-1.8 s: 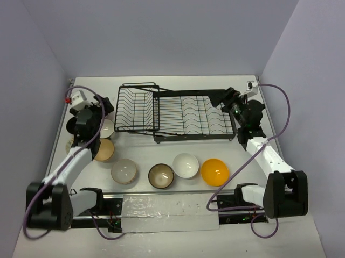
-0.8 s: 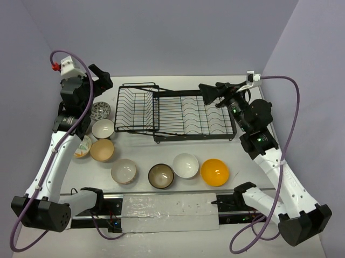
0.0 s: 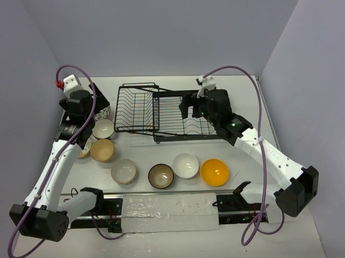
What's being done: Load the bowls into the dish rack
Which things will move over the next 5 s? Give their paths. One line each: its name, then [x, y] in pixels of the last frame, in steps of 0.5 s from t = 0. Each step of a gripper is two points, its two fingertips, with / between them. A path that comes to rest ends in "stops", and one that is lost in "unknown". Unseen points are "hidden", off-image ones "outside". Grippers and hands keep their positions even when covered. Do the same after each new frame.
brown patterned bowl: [161, 176] [161, 176] [161, 176] [161, 177] [159, 177] [156, 175] [157, 167] [162, 145] [186, 108] [193, 92] [191, 93]
robot's left gripper: [83, 106]/[102, 96] [90, 117]/[108, 108] [93, 117]/[112, 108] [95, 117]/[114, 109] [95, 117]/[115, 109] [95, 117]/[115, 109] [95, 116]/[114, 109] [94, 116]/[113, 108] [95, 116]/[115, 109] [97, 117]/[117, 110] [99, 117]/[119, 111]
robot's right gripper: [180, 106]/[198, 101] [165, 141]/[176, 132] [163, 164]/[171, 155] [159, 173]/[166, 163] [161, 168]/[163, 165] [161, 166]/[161, 166] [163, 157]/[163, 157] [169, 135]/[169, 135] [202, 98]/[202, 98] [205, 84]/[205, 83] [204, 79]/[204, 79]

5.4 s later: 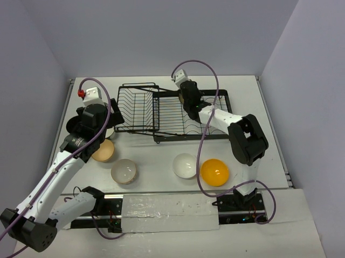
robot's right gripper: [197, 88]/[197, 88] [196, 91]/[196, 91] [198, 95]/[198, 95] [197, 94]/[197, 94] [195, 98]/[202, 95] [198, 95]/[207, 93] [199, 92]/[205, 90] [196, 94]/[203, 92] [195, 89]/[202, 87] [198, 95]/[205, 95] [197, 99]/[201, 99]

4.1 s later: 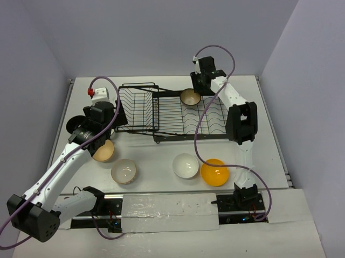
brown patterned bowl: [190, 98] [190, 99] [189, 99] [188, 100] [188, 100] [189, 100] [186, 99] [182, 98] stops
robot's right gripper: [195, 90]/[202, 89] [198, 95]/[204, 95] [197, 99]/[201, 99] [197, 100]/[198, 100] [197, 102]/[198, 102] [197, 101]/[198, 101] [193, 101]/[196, 101] [189, 94]/[195, 94] [168, 81]/[175, 80] [168, 96]/[175, 95] [169, 101]/[174, 101]

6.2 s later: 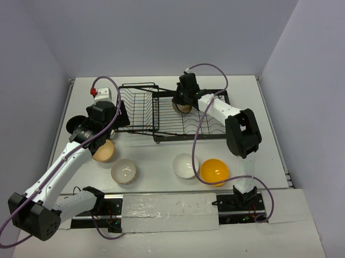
brown patterned bowl: [182, 104] [183, 101] [185, 98] [188, 98] [187, 99] [190, 101] stops
robot's left gripper: [106, 119]/[126, 115] [110, 120]/[130, 117] [112, 121]/[131, 118] [113, 122]/[133, 119] [116, 122]/[135, 120] [119, 123]/[138, 122] [121, 123]/[140, 122] [120, 123]/[140, 122] [120, 123]/[140, 122] [119, 122]/[139, 121] [116, 121]/[136, 120]
robot's right gripper: [173, 100]/[174, 100] [180, 95]/[181, 96] [182, 90]/[183, 90] [186, 91]/[187, 92] [185, 93]/[185, 94] [183, 96]/[184, 98] [181, 99]/[183, 102] [180, 99]/[183, 103] [180, 100]/[184, 106] [181, 93]/[186, 100] [177, 85]/[186, 89]

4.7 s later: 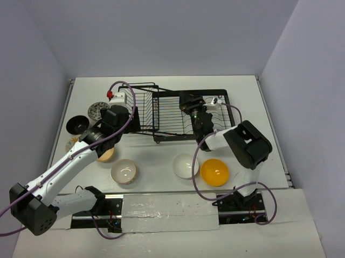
white bowl: [185, 166] [185, 166] [185, 166] [185, 166] [185, 166] [185, 166] [185, 166] [186, 163] [190, 155] [192, 137] [190, 123]
robot's right gripper: [181, 91]/[187, 97] [175, 82]/[186, 85] [176, 113]/[187, 112] [170, 147]/[181, 145] [167, 164]/[177, 163] [167, 170]/[173, 169] [168, 169]/[174, 168] [171, 171]/[175, 171] [174, 166]/[175, 166] [182, 131]/[183, 131] [184, 107]/[185, 107]

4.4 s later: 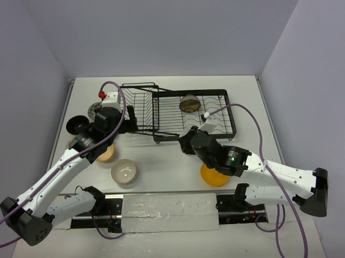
white bowl: [192, 139] [190, 125] [189, 112] [190, 112] [190, 112] [191, 114] [192, 117] [192, 119] [191, 119] [185, 130] [172, 147]
robot's left gripper: [116, 120]/[136, 119] [121, 122]/[141, 121] [123, 122]/[143, 122] [123, 122]/[143, 122] [123, 123]/[143, 123] [123, 123]/[143, 123] [122, 122]/[143, 122] [122, 122]/[142, 122] [119, 121]/[140, 121] stops
robot's right gripper: [180, 138]/[181, 138] [186, 108]/[186, 109] [183, 108]/[183, 108] [185, 108]/[186, 108] [184, 106]/[185, 107] [187, 109]/[187, 110] [185, 114]/[187, 116] [182, 112]/[189, 120] [181, 109]/[188, 116] [186, 105]/[193, 109] [182, 114]/[185, 115]

